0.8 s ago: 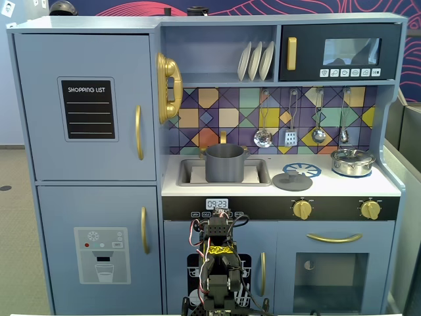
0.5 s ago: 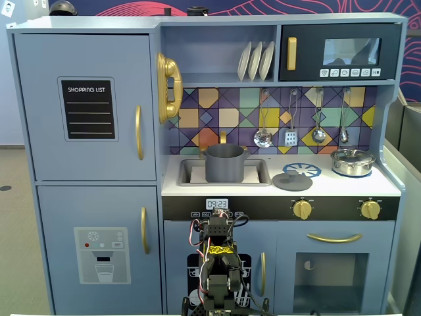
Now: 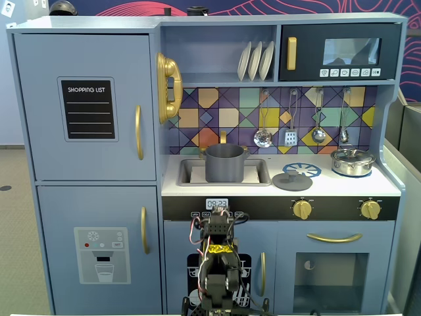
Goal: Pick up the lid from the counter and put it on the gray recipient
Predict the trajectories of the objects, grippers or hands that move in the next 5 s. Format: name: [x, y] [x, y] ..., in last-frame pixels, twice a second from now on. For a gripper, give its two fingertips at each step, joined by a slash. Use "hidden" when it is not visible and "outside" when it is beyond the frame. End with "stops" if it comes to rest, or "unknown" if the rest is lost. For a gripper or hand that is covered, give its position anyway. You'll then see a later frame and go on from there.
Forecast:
gray round lid: [292, 181] [292, 181] [292, 181] [292, 181] [292, 181] [293, 181] [294, 181] [296, 180] [278, 158] [251, 143] [226, 144]
black robot gripper: [220, 234]/[226, 234] [224, 181]/[237, 182] [259, 171]/[275, 171] [280, 170]/[296, 169] [286, 175]/[302, 176] [289, 177]/[303, 178] [291, 176]/[301, 177] [293, 175]/[300, 176] [274, 152]/[281, 153] [247, 137]/[254, 137] [222, 137]/[229, 137]

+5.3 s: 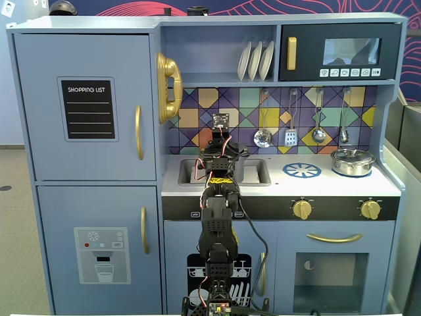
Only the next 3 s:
black robot gripper: [221, 142]/[229, 142] [220, 146]/[230, 147] [219, 150]/[231, 152] [218, 155]/[232, 157] [219, 187]/[229, 188] [220, 220]/[226, 220] [220, 239]/[225, 239]

